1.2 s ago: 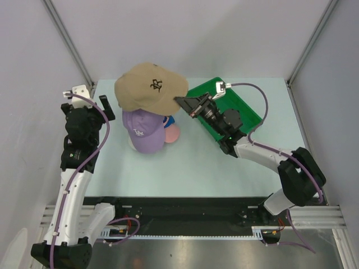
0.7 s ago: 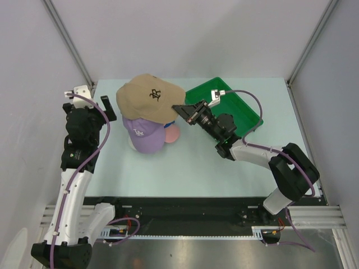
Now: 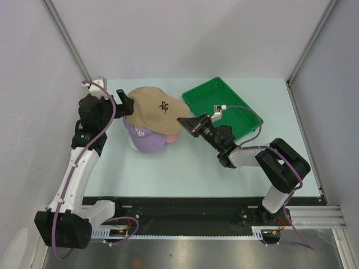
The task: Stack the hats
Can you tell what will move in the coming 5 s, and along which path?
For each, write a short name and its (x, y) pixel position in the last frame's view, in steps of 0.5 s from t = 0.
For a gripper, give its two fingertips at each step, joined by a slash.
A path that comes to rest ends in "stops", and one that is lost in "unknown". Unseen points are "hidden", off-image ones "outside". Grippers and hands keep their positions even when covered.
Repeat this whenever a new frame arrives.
tan baseball cap: (156, 110) (157, 111) (156, 112) (155, 112) (155, 112) (155, 113) (155, 114) (155, 115) (155, 117) stops
robot's left gripper: (113, 102)/(132, 99) (109, 105)/(128, 100) (112, 107)/(126, 102) (101, 108)/(113, 101) (113, 110)/(123, 105) (123, 108)/(125, 107) (123, 109)/(123, 109) (124, 110)/(124, 110) (124, 109)/(124, 109) (129, 106)/(129, 106) (129, 106)/(129, 106)
robot's right gripper: (179, 119)/(179, 119) (180, 122)/(180, 122) (179, 122)/(179, 123) (180, 123)/(180, 123) (180, 123)/(180, 124) (180, 124)/(180, 124) (178, 126)/(179, 126) (177, 133)/(178, 133) (173, 137)/(174, 138) (173, 144)/(177, 148) (174, 143)/(179, 146)

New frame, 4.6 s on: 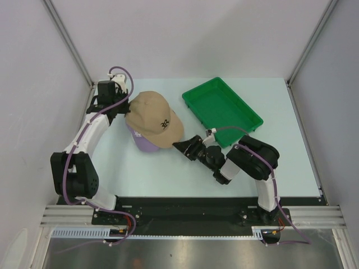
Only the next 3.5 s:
robot's left gripper: (129, 106)/(129, 106) (129, 106)/(129, 106) (128, 106)/(128, 106) (128, 107)/(128, 107) (126, 106)/(126, 106) (125, 106)/(125, 106) (128, 106)/(128, 106) (117, 107)/(130, 108)
robot's right gripper: (174, 144)/(178, 147) (173, 143)/(179, 145) (174, 139)/(179, 141) (174, 132)/(178, 133) (174, 129)/(174, 129) (174, 133)/(174, 133) (175, 142)/(178, 145) (185, 146)/(193, 146)

